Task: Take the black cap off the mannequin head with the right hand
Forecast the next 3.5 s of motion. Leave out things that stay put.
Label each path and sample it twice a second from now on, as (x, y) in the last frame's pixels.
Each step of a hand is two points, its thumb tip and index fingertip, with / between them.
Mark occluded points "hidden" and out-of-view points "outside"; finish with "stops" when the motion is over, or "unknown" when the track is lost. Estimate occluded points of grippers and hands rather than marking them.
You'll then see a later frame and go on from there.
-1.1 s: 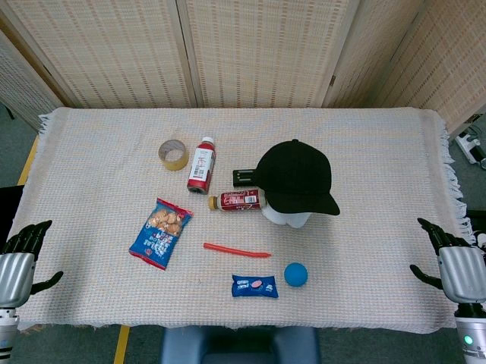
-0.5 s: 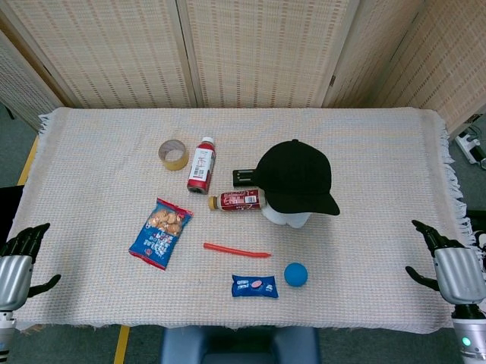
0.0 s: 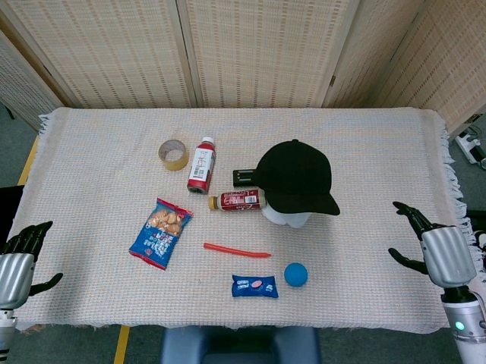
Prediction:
black baseball cap: (295, 178) (295, 178) (295, 178) (295, 169) (301, 140) (346, 118) (372, 179) (356, 196)
left robot hand: (62, 274)/(52, 221) (62, 274)/(51, 222) (61, 277)/(50, 224) (62, 277)/(51, 224) (65, 276)/(56, 224) (68, 275)/(58, 221) (70, 274)/(62, 221) (71, 275)/(63, 222)
right robot hand: (389, 249)/(393, 202) (338, 227)/(336, 194) (309, 213)/(316, 185) (307, 197)/(316, 174) (314, 171)/(323, 146) (352, 146)/(364, 124) (382, 206)/(390, 183) (364, 227)/(365, 202)

